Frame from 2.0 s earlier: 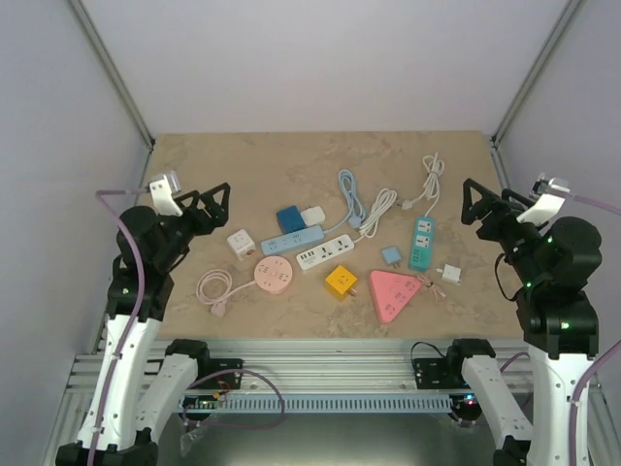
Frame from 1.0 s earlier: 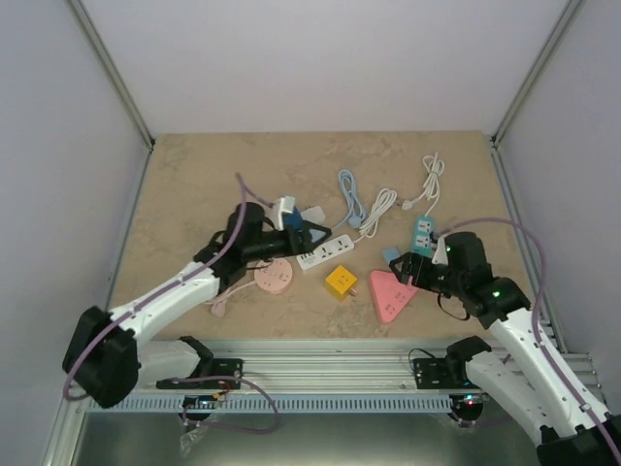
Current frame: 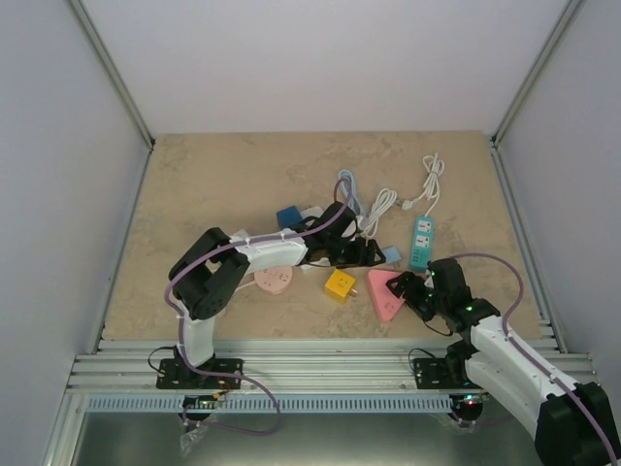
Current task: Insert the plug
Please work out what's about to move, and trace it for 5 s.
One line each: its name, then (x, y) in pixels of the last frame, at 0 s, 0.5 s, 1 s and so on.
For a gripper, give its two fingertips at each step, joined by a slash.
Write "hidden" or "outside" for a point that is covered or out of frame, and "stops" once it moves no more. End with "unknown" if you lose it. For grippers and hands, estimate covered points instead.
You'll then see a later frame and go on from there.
pink triangular power strip: (390, 291) (387, 290) (387, 286) (381, 262) (368, 222) (362, 176) (360, 168) (359, 177) (377, 178) (450, 198) (445, 223)
robot's left gripper: (363, 263)/(385, 261) (363, 277)/(381, 275) (370, 270)/(378, 269) (369, 259)/(376, 257) (339, 212)/(346, 209) (332, 178)/(334, 172) (331, 177)/(331, 169) (329, 187)/(330, 179) (320, 201)/(330, 179) (315, 215)/(336, 205) (332, 226)/(355, 220)
robot's right gripper: (388, 283)/(406, 299) (387, 282)/(403, 297) (388, 278)/(402, 293) (387, 262)/(405, 279) (380, 226)/(399, 238) (364, 203)/(373, 214) (360, 185)/(361, 195) (354, 184)/(355, 190) (374, 183)/(375, 189) (449, 206)/(452, 214) (441, 226)/(444, 234)

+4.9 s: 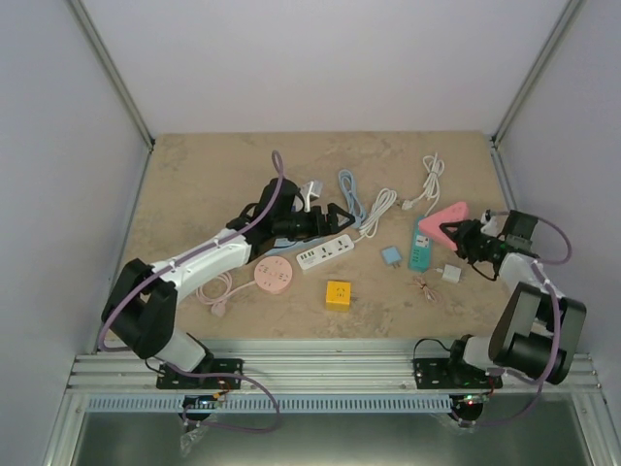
pink triangular power strip: (445, 223) (442, 218) (443, 217) (439, 217) (433, 217) (434, 219) (435, 221) (435, 221) stops
robot's left gripper: (332, 226)/(354, 219) (336, 224)/(359, 218) (336, 224)/(359, 219) (338, 223)/(361, 217) (367, 218)/(390, 212) (387, 229)/(406, 220) (399, 227)/(416, 218) (401, 231)/(415, 223) stops
robot's right gripper: (442, 226)/(445, 234) (439, 221)/(441, 228) (442, 221)/(444, 227) (437, 222)/(439, 228) (431, 221)/(432, 228) (433, 222)/(437, 233) (433, 222)/(438, 233) (433, 225)/(440, 238) (432, 223)/(442, 237) (439, 224)/(456, 243) (439, 224)/(458, 240)

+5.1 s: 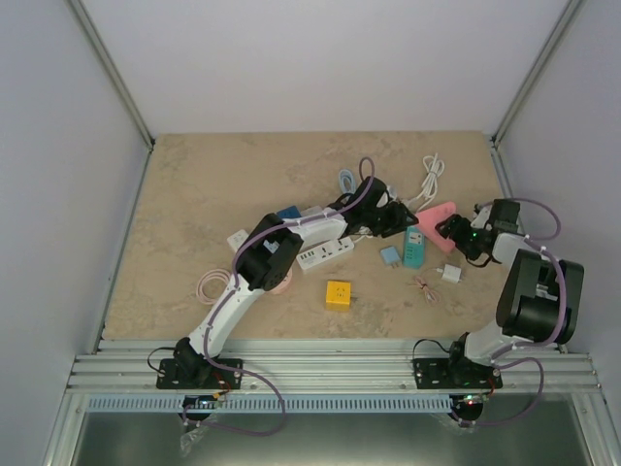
small light blue plug: (390, 255) (390, 255) (390, 255) hidden hidden hidden hidden hidden hidden hidden (353, 219)
robot's left gripper: (405, 228)/(416, 222) (403, 224)/(412, 218) (388, 221)/(409, 212) (343, 196)/(374, 191) (293, 224)/(325, 221) (300, 228)/(329, 224) (303, 231)/(332, 227) (305, 233)/(333, 229) (300, 232)/(327, 228) (309, 225)/(334, 224) (330, 228)/(348, 230)
robot's right gripper: (437, 227)/(455, 242) (433, 219)/(451, 231) (434, 218)/(461, 234) (444, 203)/(474, 218) (400, 235)/(425, 238) (377, 259)/(402, 256) (379, 259)/(401, 256) (382, 258)/(398, 256) (375, 226)/(390, 230) (356, 216)/(366, 225) (348, 214)/(354, 225)

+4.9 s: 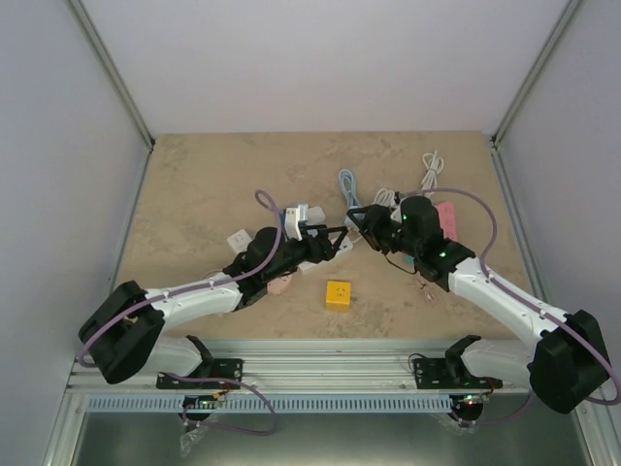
small light blue plug: (354, 218) (345, 224) (345, 223) (351, 223) (358, 226) (362, 222) hidden hidden hidden hidden (452, 206)
robot's left gripper: (326, 226)/(346, 228) (339, 227)/(353, 229) (340, 225)/(347, 226) (343, 221)/(346, 221) (356, 228)/(355, 227) (351, 225)/(355, 222) (308, 219)/(333, 216) (294, 220)/(323, 215) (308, 222)/(336, 219) (341, 222)/(369, 221) (362, 227)/(388, 226)
robot's right gripper: (349, 213)/(356, 224) (341, 219)/(347, 231) (346, 212)/(357, 235) (357, 215)/(372, 216) (359, 226)/(361, 226) (363, 221)/(366, 221) (413, 218)/(423, 221) (428, 233)/(438, 235) (433, 221)/(443, 223) (456, 206)/(465, 209) (451, 196)/(460, 198)

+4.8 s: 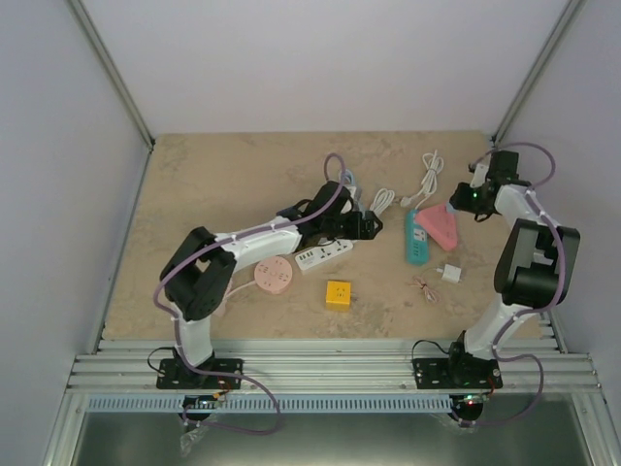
pink triangular power strip: (439, 223) (439, 223) (439, 223) (439, 223) (439, 223) (439, 223) (439, 223) (439, 222) (436, 223) (430, 229) (426, 235)
small light blue plug: (452, 206) (452, 206) (452, 206) (452, 206) (452, 205) (451, 205) (449, 204) (446, 204) (444, 206) (442, 215) (443, 223)
teal power strip: (416, 237) (416, 237) (416, 237) (416, 237) (416, 237) (416, 237) (417, 237) (418, 237) (414, 237) (403, 237) (395, 239)
robot's left gripper: (355, 226)/(382, 226) (373, 225)/(397, 222) (385, 225)/(407, 220) (390, 228)/(409, 224) (394, 230)/(411, 225) (397, 231)/(413, 227) (401, 230)/(415, 227) (403, 229)/(416, 226) (401, 228)/(415, 226) (385, 226)/(403, 226) (369, 209)/(390, 211)
robot's right gripper: (452, 200)/(461, 203) (453, 201)/(461, 203) (452, 201)/(461, 203) (452, 199)/(460, 202) (452, 199)/(460, 201) (452, 200)/(459, 202) (448, 201)/(456, 203) (444, 201)/(452, 202) (443, 200)/(451, 202) (440, 208)/(449, 213) (443, 215)/(461, 226)

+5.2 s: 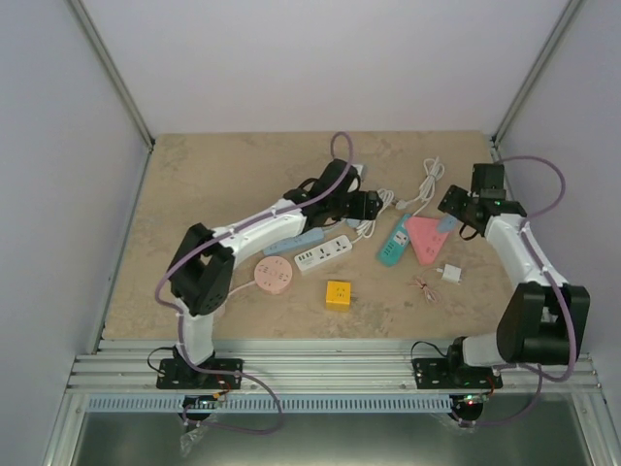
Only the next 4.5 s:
yellow cube socket adapter: (338, 294) (338, 294) (338, 294) (338, 294) (338, 294) (339, 293) (345, 279) (357, 249) (364, 224) (366, 219)
robot's left gripper: (356, 202)/(381, 204) (300, 218)/(332, 217) (287, 230)/(319, 226) (267, 226)/(298, 214) (267, 228)/(297, 216) (267, 230)/(297, 218) (269, 230)/(299, 218) (295, 222)/(319, 218) (329, 205)/(347, 220) (354, 205)/(363, 237)
robot's right gripper: (446, 200)/(472, 214) (454, 227)/(477, 241) (372, 254)/(400, 256) (319, 281)/(349, 274) (325, 291)/(356, 284) (328, 288)/(353, 285) (334, 269)/(357, 271) (355, 228)/(369, 239) (372, 205)/(377, 218) (375, 203)/(376, 216)

